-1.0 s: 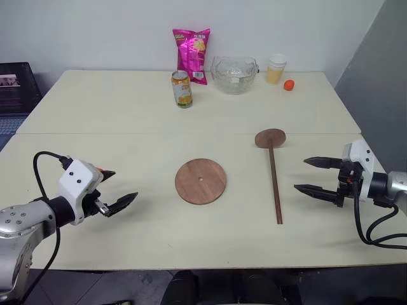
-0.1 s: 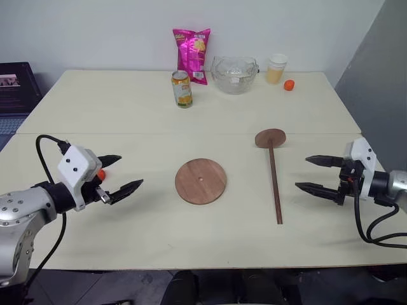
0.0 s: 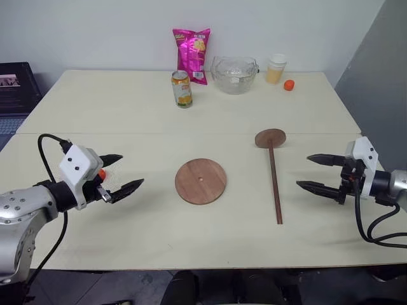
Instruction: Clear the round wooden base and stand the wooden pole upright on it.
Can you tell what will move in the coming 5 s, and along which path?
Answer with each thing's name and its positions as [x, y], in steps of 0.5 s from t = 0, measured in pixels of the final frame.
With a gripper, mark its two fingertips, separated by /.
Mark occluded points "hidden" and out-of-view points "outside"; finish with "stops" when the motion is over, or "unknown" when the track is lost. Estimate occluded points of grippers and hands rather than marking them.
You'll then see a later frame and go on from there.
wooden pole with round top: [272, 164] [272, 164] [272, 164] [272, 164] [272, 164] [269, 158] [238, 112] [195, 106] [178, 113] [180, 119] [181, 125]
left gripper: [123, 156]/[144, 179] [160, 157]/[175, 184] [192, 159]/[202, 190] [203, 166]/[213, 198] [207, 169]/[215, 202] [205, 171]/[213, 204] [156, 166]/[172, 193] [150, 174]/[167, 200] [152, 176]/[168, 203] [156, 179]/[171, 206] [158, 180]/[172, 208]
right gripper: [307, 158]/[296, 182] [311, 150]/[293, 169] [297, 155]/[277, 166] [275, 161]/[265, 166] [275, 166]/[266, 171] [270, 161]/[263, 166] [233, 123]/[228, 126] [191, 125]/[186, 131] [175, 132]/[171, 139] [177, 138]/[174, 143] [179, 142]/[176, 149]

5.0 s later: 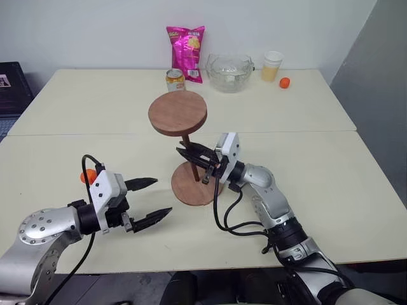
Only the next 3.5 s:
wooden pole with round top: [181, 125] [182, 125] [186, 130] [190, 130] [194, 126] [187, 126] stops
left gripper: [158, 180]/[172, 208] [157, 179]/[172, 207] [158, 174]/[173, 202] [158, 175]/[173, 202] [157, 177]/[172, 204] [157, 177]/[172, 203] [147, 172]/[164, 197] [134, 166]/[153, 189]
right gripper: [179, 142]/[176, 149] [181, 141]/[177, 147] [183, 146]/[180, 151] [189, 151]/[186, 157] [199, 162]/[193, 171] [204, 162]/[194, 181] [225, 154]/[215, 181] [255, 147]/[249, 178]

